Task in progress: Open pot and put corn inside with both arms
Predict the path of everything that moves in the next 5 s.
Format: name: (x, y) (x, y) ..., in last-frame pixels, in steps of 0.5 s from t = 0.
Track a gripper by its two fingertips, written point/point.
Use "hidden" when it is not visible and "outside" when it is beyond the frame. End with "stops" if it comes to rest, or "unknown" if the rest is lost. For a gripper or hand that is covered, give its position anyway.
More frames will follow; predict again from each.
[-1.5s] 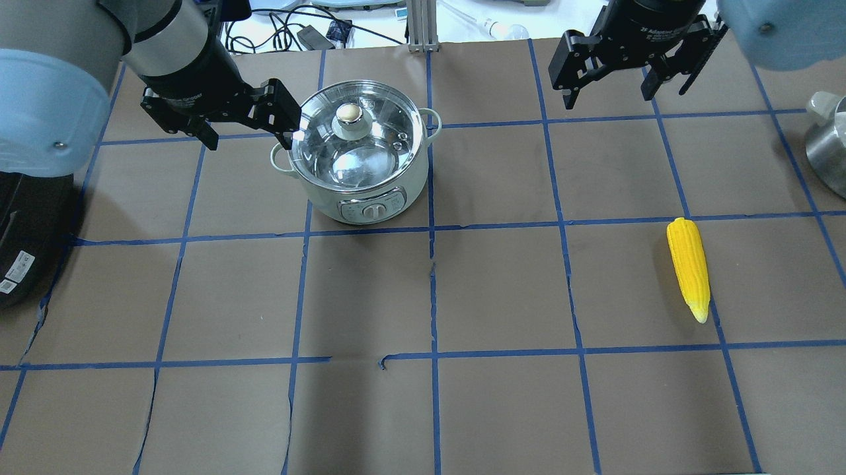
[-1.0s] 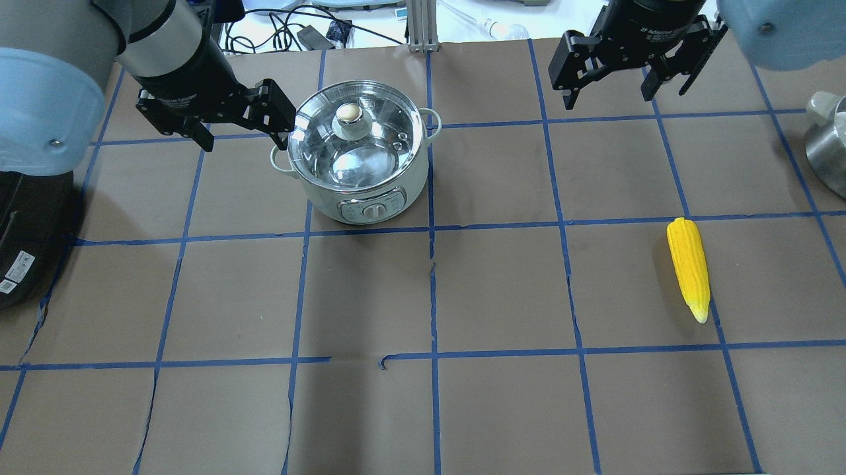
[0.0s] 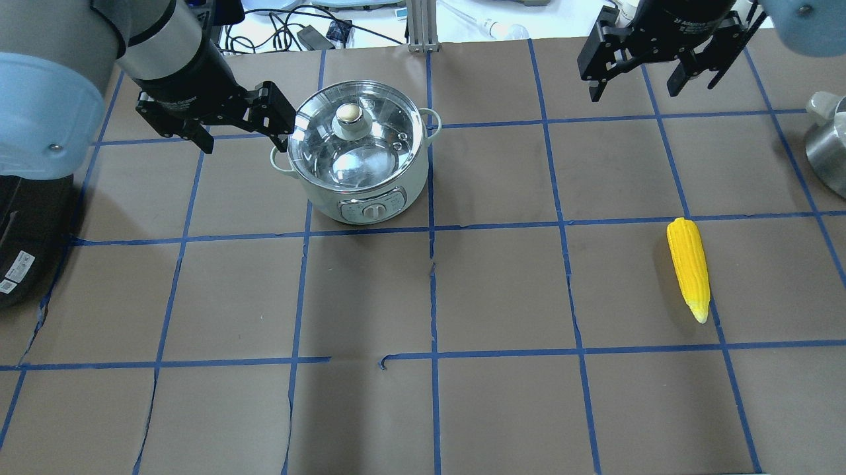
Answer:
glass pot lid with knob: (356, 133) (356, 133) (356, 133) (356, 133) (356, 133) (356, 133) (356, 133) (354, 133) (341, 115) (303, 125) (252, 157)
yellow corn cob: (689, 268) (689, 268) (689, 268) (689, 268) (689, 268) (689, 268) (689, 268) (689, 268) (689, 268) (686, 257) (681, 238)
robot's left gripper: (215, 148)/(282, 146) (215, 148)/(282, 146) (208, 150)/(277, 147) (222, 146)/(287, 142) (257, 101)/(315, 95) (307, 103)/(359, 99) (318, 114)/(368, 110) (332, 118)/(363, 115) (329, 100)/(356, 97) (263, 83)/(291, 82) (182, 109)/(209, 111)
robot's right gripper: (595, 95)/(667, 91) (603, 94)/(675, 91) (617, 105)/(688, 104) (654, 142)/(720, 145) (673, 179)/(732, 181) (666, 215)/(719, 217) (662, 240)/(711, 244) (661, 252)/(710, 255) (659, 270)/(708, 274) (667, 264)/(709, 267) (678, 262)/(704, 265)

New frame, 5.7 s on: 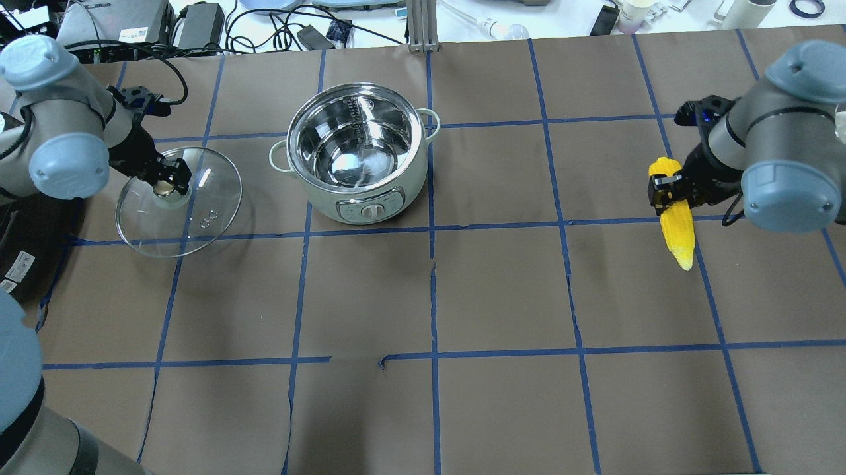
glass pot lid with knob: (178, 202) (182, 211) (186, 221) stops
yellow corn cob: (674, 212) (559, 175) (444, 138) (368, 127) (354, 141) (355, 148) stops
robot's left gripper: (162, 185)/(184, 188) (169, 209)/(192, 212) (146, 178)/(191, 185) (133, 138)/(190, 140) (163, 131)/(230, 127) (175, 141)/(244, 135) stops
robot's right gripper: (658, 211)/(677, 211) (557, 124)/(577, 121) (427, 110)/(447, 111) (357, 107)/(376, 110) (345, 128)/(365, 131) (334, 131)/(378, 138) (335, 118)/(386, 124) (408, 94)/(465, 93) (544, 101)/(610, 91) (568, 125)/(635, 112) (592, 113)/(659, 103)

